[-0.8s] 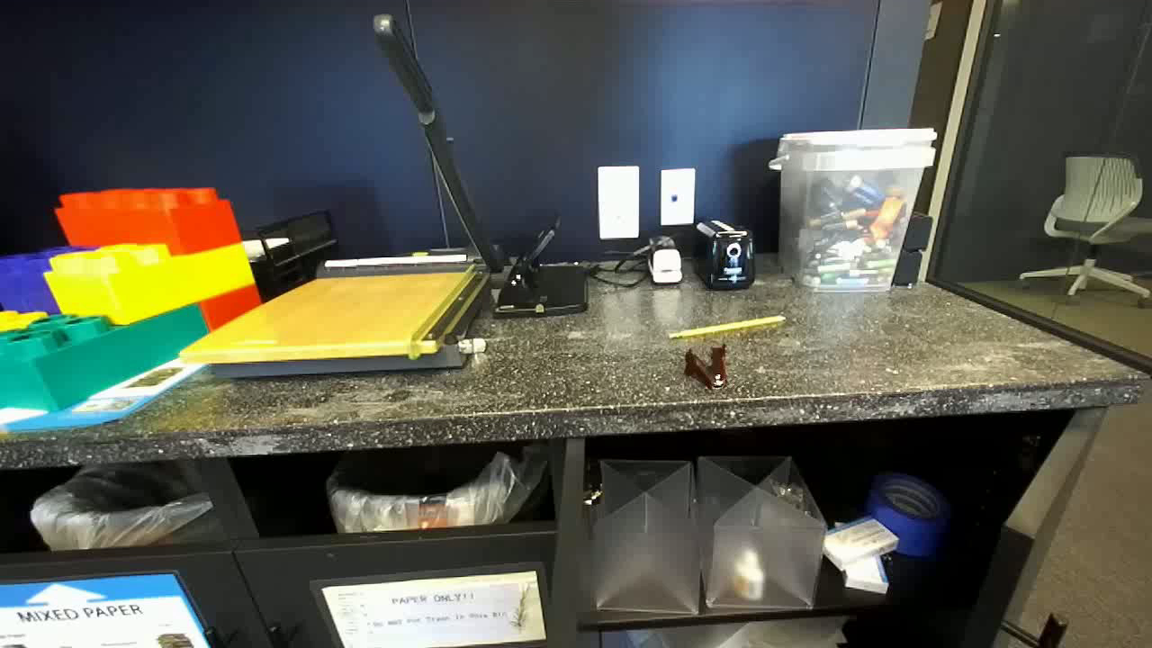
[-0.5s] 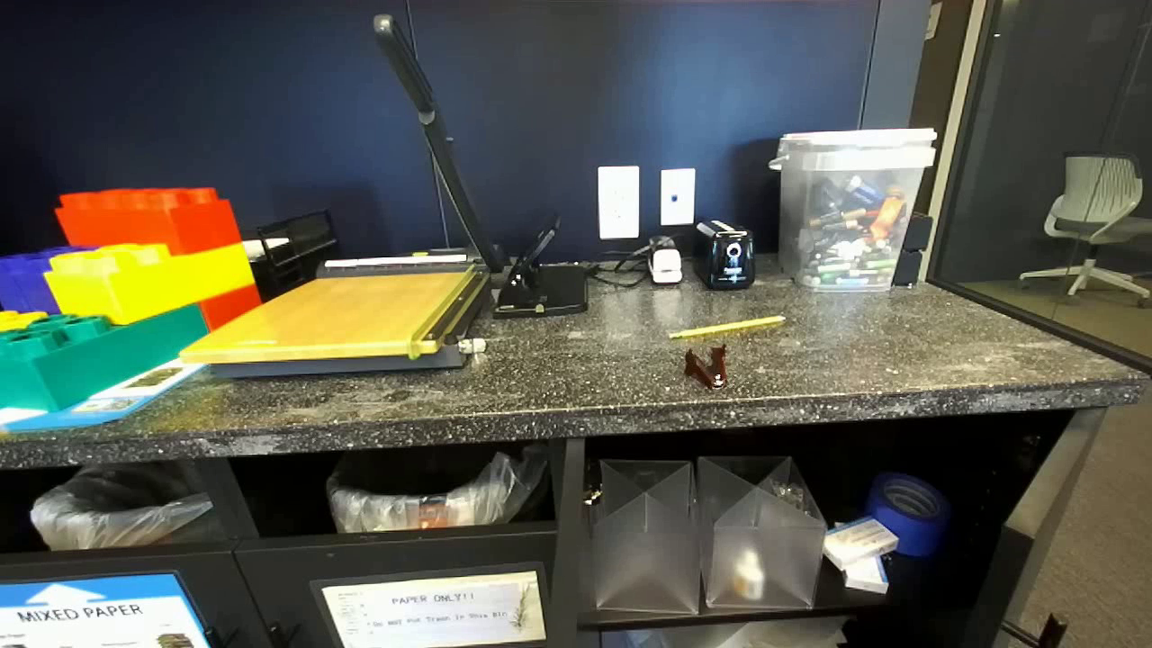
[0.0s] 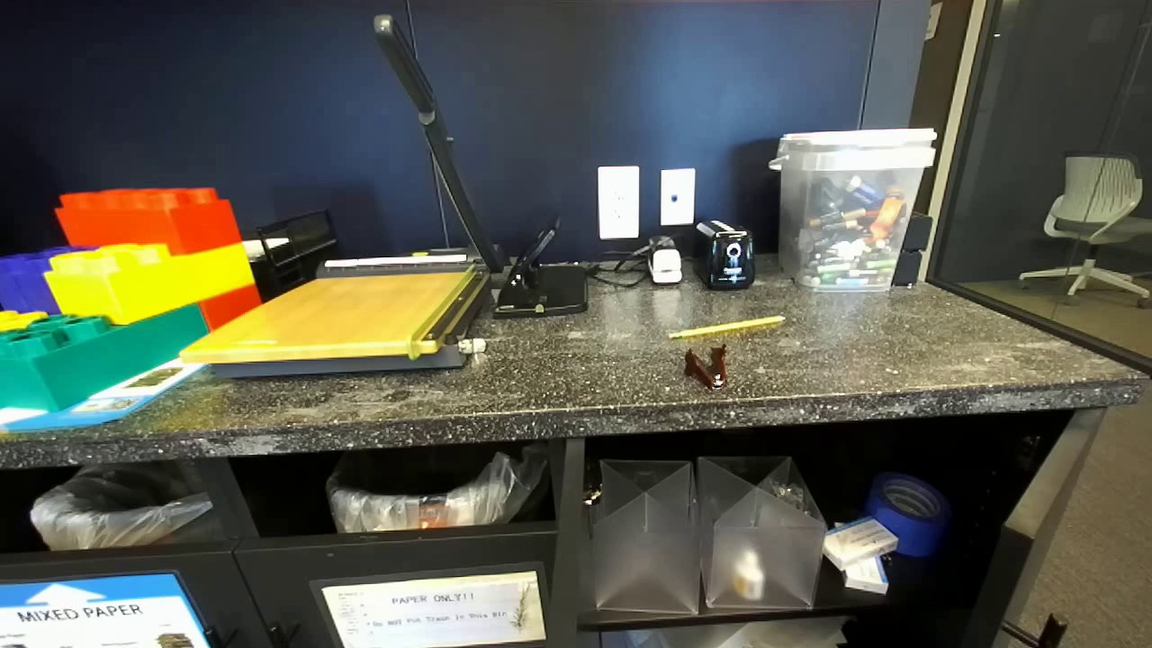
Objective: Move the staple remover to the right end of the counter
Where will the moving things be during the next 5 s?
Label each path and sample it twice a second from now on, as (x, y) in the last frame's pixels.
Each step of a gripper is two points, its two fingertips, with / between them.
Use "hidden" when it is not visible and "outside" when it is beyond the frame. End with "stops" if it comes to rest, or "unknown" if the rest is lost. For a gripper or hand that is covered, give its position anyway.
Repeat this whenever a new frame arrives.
dark red staple remover: (706, 367) (706, 367) (706, 367) (706, 367) (706, 367) (718, 351) (730, 335) (779, 307) (905, 272) (1005, 287) (1029, 318)
gripper: outside (920, 128)/(790, 148) (831, 266)/(736, 284) (788, 336)/(704, 348) (748, 363)/(669, 373) (735, 369)/(673, 377) (713, 370)/(689, 373) (788, 305)/(763, 306) (924, 280)/(897, 278) (1046, 295)/(1016, 291) (1053, 337)/(1025, 331)

